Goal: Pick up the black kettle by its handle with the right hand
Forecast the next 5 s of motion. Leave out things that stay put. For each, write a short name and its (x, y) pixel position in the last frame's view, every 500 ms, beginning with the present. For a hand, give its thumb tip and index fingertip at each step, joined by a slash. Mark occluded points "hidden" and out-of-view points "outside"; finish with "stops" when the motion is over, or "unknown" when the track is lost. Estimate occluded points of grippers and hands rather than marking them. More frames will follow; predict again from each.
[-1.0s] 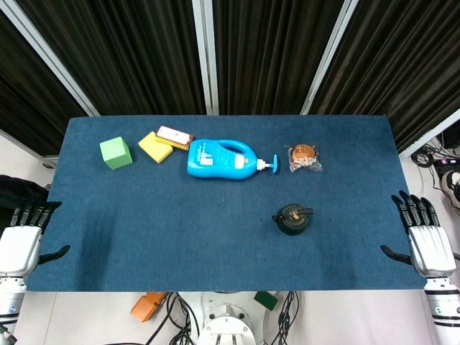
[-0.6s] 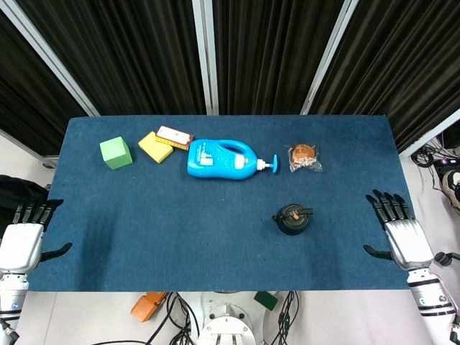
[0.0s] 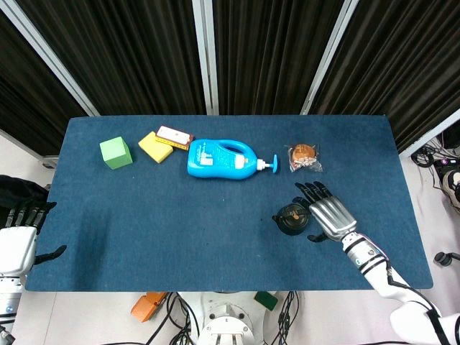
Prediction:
black kettle: (293, 219) (293, 219) (293, 219) (293, 219) (293, 219) (293, 222) (295, 221) (297, 218) (298, 213) (300, 212) (294, 210)
right robot hand: (308, 237)/(293, 200) (298, 236)/(288, 204) (299, 236)/(293, 205) (298, 236)/(295, 209) (297, 238)/(295, 211) (297, 239)/(295, 213) (291, 239)/(294, 213) (285, 230)/(295, 212) (283, 216)/(298, 208) (287, 210)/(300, 206) (276, 212)/(288, 205)

